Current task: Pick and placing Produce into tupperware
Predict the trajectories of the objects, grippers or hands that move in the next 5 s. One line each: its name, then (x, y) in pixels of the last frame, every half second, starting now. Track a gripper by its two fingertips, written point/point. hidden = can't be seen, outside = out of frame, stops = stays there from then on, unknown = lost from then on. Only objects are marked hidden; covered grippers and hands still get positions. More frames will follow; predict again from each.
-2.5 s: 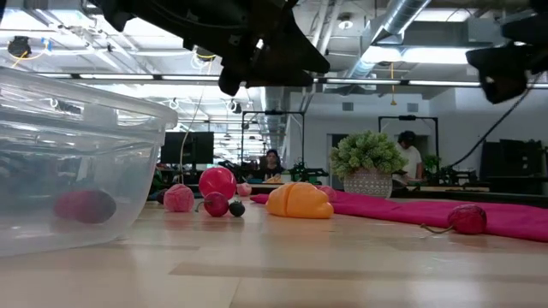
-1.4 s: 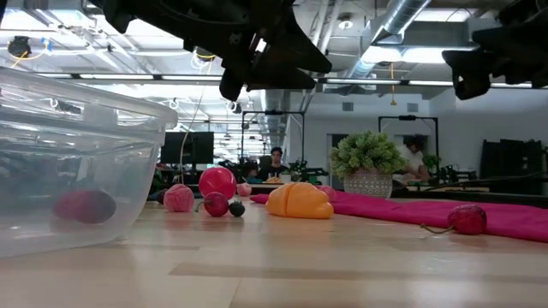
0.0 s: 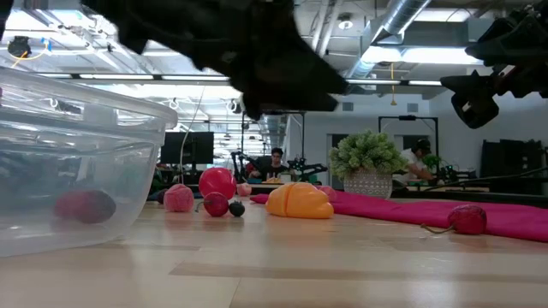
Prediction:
red cherry with stem: (467, 219) (467, 219) (467, 219) (467, 219) (467, 219) (467, 219) (467, 219) (465, 219) (455, 216) hidden hidden
robot's left gripper: (341, 104)/(349, 90) (397, 155)/(413, 150) (395, 163)/(416, 150) (411, 191)/(444, 182) (402, 208)/(437, 201) (409, 222)/(446, 217) (416, 230)/(445, 227) (429, 241)/(435, 241) (407, 207)/(407, 207) (338, 100)/(338, 100) outside

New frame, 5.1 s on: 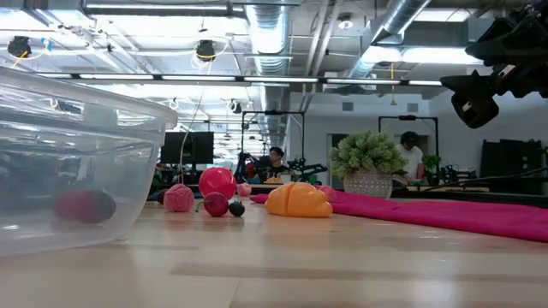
red cherry with stem: hidden hidden hidden hidden (168, 19) (111, 58) (81, 136) (62, 213) (79, 212) (85, 212) (85, 212)
robot's left gripper: outside outside outside outside (196, 4)/(196, 4) (79, 71)/(79, 71) (46, 144)/(44, 144) (120, 85)/(109, 70) (110, 64)/(101, 51) outside outside

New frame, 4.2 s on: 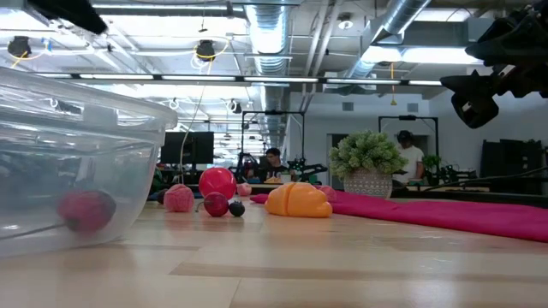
robot's left gripper: (100, 29)/(84, 15) outside outside outside outside outside stops

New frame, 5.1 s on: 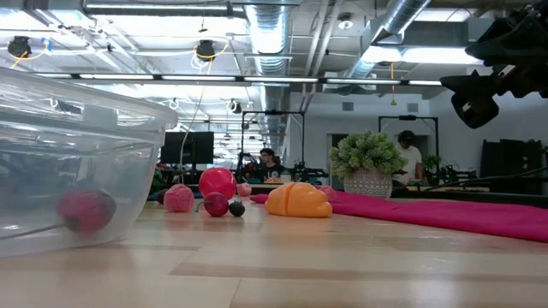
red toy strawberry: hidden (2, 50) (25, 153) (40, 195) stops
robot's left gripper: outside outside (100, 69)/(99, 67) (119, 63)/(117, 59) (151, 87)/(152, 84) (140, 109)/(155, 96) (110, 140)/(145, 122) (118, 145)/(158, 127) (116, 153)/(161, 136) (122, 163)/(167, 147) (122, 178)/(168, 165)

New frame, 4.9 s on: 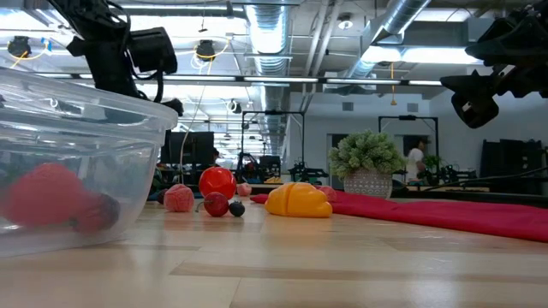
green toy watermelon: hidden hidden hidden hidden (147, 181) (155, 155) (160, 106) (151, 57) (133, 21) (112, 13) (91, 5)
robot's left gripper: (123, 174)/(169, 161) (122, 184)/(169, 172) (118, 191)/(166, 181) (124, 190)/(161, 182) (130, 189)/(165, 180) (146, 165)/(176, 151) (155, 121)/(177, 99) (154, 75)/(162, 48) (146, 32)/(127, 1) outside outside

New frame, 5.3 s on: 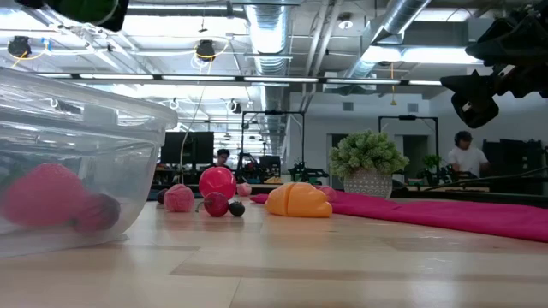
red cherry with stem: (90, 214) (90, 214) (90, 214) (93, 212) (102, 211) (111, 210) stops
red toy strawberry: (43, 196) (43, 196) (43, 196) (44, 195) (56, 196) (68, 196) stops
green toy watermelon: (79, 0) (61, 39) (44, 81) (29, 131) (18, 152) (7, 173) (3, 174) (0, 175) (4, 174) (12, 172) (10, 172)
clear plastic tupperware: (75, 161) (75, 161) (75, 160) (77, 159) (83, 161) (89, 163) stops
small dark round fruit: (102, 210) (102, 210) (102, 210) (105, 209) (117, 208) (129, 206) stops
robot's left gripper: (114, 6)/outside (114, 62)/(34, 38) (86, 106)/outside (66, 149)/outside (73, 145)/outside (82, 139)/outside (153, 92)/(122, 59) (177, 105)/(202, 70) (183, 125)/(215, 91) (156, 146)/(194, 117) (181, 121)/(220, 98)

